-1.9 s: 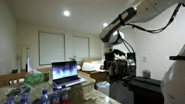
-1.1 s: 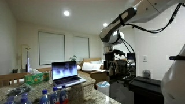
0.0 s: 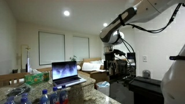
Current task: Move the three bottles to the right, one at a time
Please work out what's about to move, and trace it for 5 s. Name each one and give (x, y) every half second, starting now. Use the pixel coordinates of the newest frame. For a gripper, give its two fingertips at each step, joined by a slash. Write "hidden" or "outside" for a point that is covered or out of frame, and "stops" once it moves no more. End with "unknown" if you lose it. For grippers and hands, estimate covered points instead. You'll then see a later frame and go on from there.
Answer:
gripper: (114, 75)/(109, 76) (112, 74)/(106, 74) (105, 66)/(99, 67) (98, 65)/(93, 67) (98, 65)/(92, 67) (93, 63)/(87, 65) (77, 60)/(68, 63) (71, 73)/(61, 75) (71, 74)/(60, 76) (72, 82)/(62, 83) (68, 84)/(57, 86)

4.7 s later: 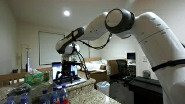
gripper: (71, 83)/(60, 85) (68, 84)/(57, 85) (70, 83)/(59, 84) (70, 85)/(60, 87) (69, 86)/(62, 87) (66, 88)/(65, 88) (67, 88)/(63, 89) (70, 85)/(61, 87) (72, 83)/(62, 86) (72, 84)/(63, 88) (69, 86)/(65, 88)

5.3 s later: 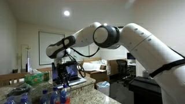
Fiji water bottle with blue cap: (65, 96) (65, 96) (65, 96) (65, 96) (65, 96) (65, 96) (65, 96) (66, 95) (69, 93) (74, 91) (82, 88)
gripper: (68, 86)/(65, 88) (68, 86)/(65, 87) (68, 83)/(66, 84) (70, 83)/(63, 85) (70, 83)/(60, 86) (68, 85)/(60, 88) (66, 86)/(63, 88) (67, 87)/(63, 88) (70, 84)/(66, 85) (75, 82)/(72, 82) (84, 79)/(81, 79)

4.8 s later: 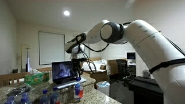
Fiji water bottle with blue cap: (79, 89) (87, 86) (91, 86) (93, 87) (93, 87) (92, 87) stops
gripper: (80, 80)/(77, 81) (89, 78)/(86, 78) (93, 77)/(91, 78) (94, 78)/(92, 79) (94, 78)/(92, 79) (93, 79)/(91, 79) (93, 79)/(91, 79) (94, 78)/(89, 79) (93, 76)/(86, 77) (84, 74)/(76, 75) (69, 78)/(59, 80)

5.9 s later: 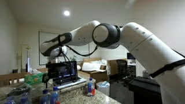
Fiji water bottle with blue cap: (55, 98) (56, 98) (56, 98) (55, 98) (56, 98) (56, 98) (60, 95) (66, 93) (73, 92) (81, 91) (85, 90)
gripper: (60, 85)/(47, 88) (60, 85)/(48, 88) (59, 86)/(51, 88) (61, 85)/(50, 89) (59, 88)/(53, 89) (58, 88)/(54, 89) (61, 86)/(57, 88) (68, 81)/(65, 82) (77, 79)/(74, 80) (83, 80)/(80, 81) (85, 80)/(83, 81)

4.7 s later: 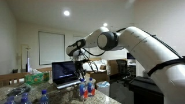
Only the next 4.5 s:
gripper: (84, 80)/(81, 81) (86, 80)/(84, 81) (87, 80)/(85, 81) (87, 80)/(84, 81) (86, 80)/(83, 81) (87, 79)/(81, 81) (87, 79)/(79, 81) (84, 76)/(76, 78) (70, 76)/(60, 77) (54, 82)/(40, 85)

